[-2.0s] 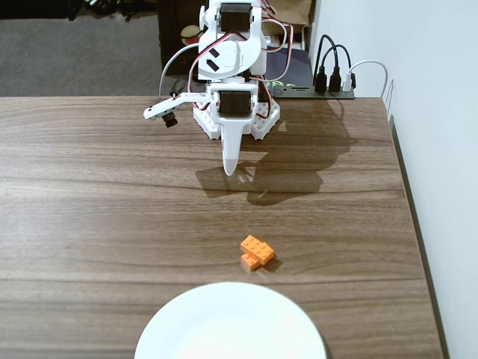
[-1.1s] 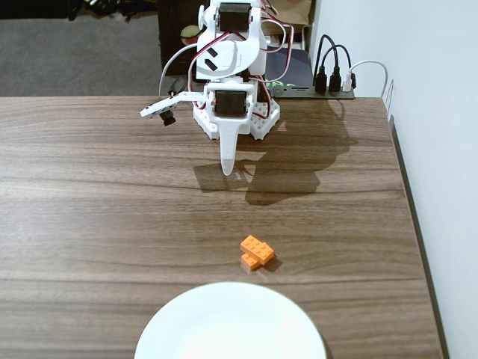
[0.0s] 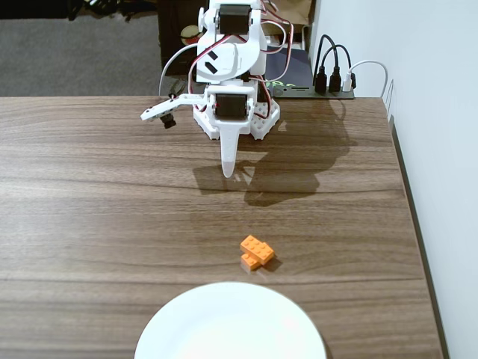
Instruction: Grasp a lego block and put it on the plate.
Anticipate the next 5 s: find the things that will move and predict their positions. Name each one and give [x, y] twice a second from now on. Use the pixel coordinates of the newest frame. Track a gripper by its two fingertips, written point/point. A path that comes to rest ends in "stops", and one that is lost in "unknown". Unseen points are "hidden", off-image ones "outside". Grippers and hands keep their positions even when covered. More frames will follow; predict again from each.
gripper: [228, 177]/[228, 177] [229, 183]/[229, 184] [231, 186]/[231, 186] [232, 187]/[233, 187] [231, 183]/[231, 183] [223, 189]/[223, 189] [211, 204]/[211, 204] [219, 205]/[219, 205] [227, 203]/[228, 203] [228, 210]/[243, 203] [232, 230]/[252, 220]

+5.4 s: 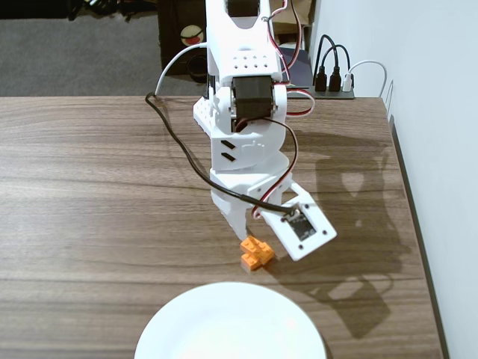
orange lego brick: [257, 249] [257, 249] [257, 249] [257, 249] [258, 249] [258, 250] [260, 252] [262, 256] [255, 281] [243, 309] [233, 318]
gripper: [244, 241]/[263, 231] [239, 250]/[258, 240] [236, 258]/[255, 248] [238, 259]/[256, 249] [244, 260]/[257, 252] [245, 260]/[253, 255] [253, 252]/[261, 247] [259, 256]/[268, 253] [244, 289]/[255, 288] [232, 317]/[243, 317] [227, 321]/[238, 322]

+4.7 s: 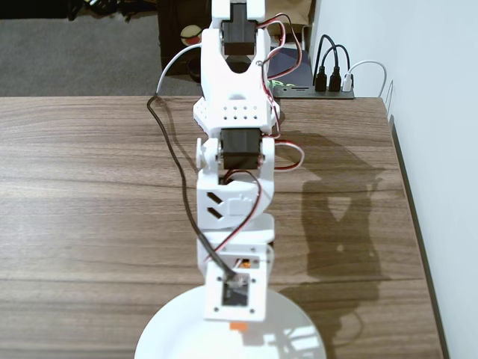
orange lego brick: [239, 317] [233, 322] [234, 335] stops
gripper: [231, 320]/[241, 321] [225, 321]/[236, 322] [225, 321]/[246, 323] [225, 304]/[247, 307] [245, 243]/[266, 246] [254, 196]/[256, 196] [241, 181]/[241, 181] [227, 174]/[227, 174] [232, 175]/[232, 175] stops

